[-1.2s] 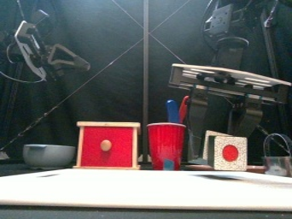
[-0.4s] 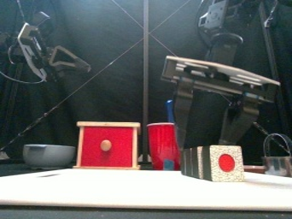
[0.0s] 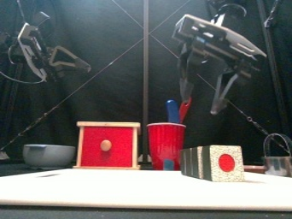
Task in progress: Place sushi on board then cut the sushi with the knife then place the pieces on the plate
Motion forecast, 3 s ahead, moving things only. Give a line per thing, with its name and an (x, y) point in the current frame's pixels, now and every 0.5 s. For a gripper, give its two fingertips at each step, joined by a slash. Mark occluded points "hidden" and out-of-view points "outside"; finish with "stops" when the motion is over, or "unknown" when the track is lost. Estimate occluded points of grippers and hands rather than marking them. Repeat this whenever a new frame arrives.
robot's left gripper: (82, 64)/(82, 64) (83, 67)/(83, 67) (83, 73)/(83, 72) (83, 73)/(83, 73) (83, 74)/(83, 73) stops
robot's right gripper: (184, 92)/(215, 103) (192, 63)/(209, 74) (188, 66)/(196, 75) (186, 82)/(187, 85) (184, 95)/(182, 96) (179, 105)/(175, 104) (177, 110)/(174, 108)

